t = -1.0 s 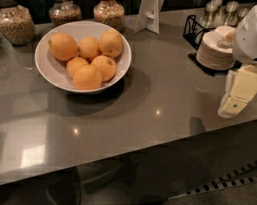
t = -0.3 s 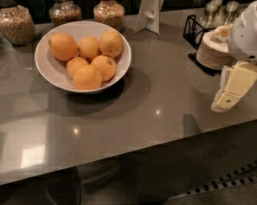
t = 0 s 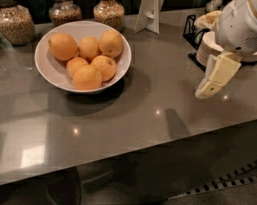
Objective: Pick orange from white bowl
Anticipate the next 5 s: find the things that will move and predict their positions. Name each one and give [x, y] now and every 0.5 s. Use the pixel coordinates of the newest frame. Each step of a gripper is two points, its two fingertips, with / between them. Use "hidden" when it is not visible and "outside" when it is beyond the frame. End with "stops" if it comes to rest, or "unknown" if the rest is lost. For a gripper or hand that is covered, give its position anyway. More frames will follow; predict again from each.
robot gripper: [197, 95]/[195, 24] [179, 80]/[176, 5] [169, 72]/[171, 0] [166, 68]/[160, 0] [159, 60]/[148, 0] [145, 51]/[132, 1] [134, 45]/[120, 5] [126, 48]/[112, 9] [120, 50]/[106, 15] [118, 51]/[103, 17] [117, 53]/[102, 20]

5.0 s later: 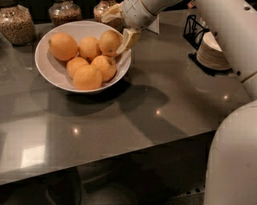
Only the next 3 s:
robot gripper: [117, 53]/[102, 20] [117, 56]/[101, 24] [116, 58]/[99, 27] [115, 60]/[98, 30] [114, 62]/[96, 32] [114, 60]/[97, 34] [113, 58]/[98, 35]

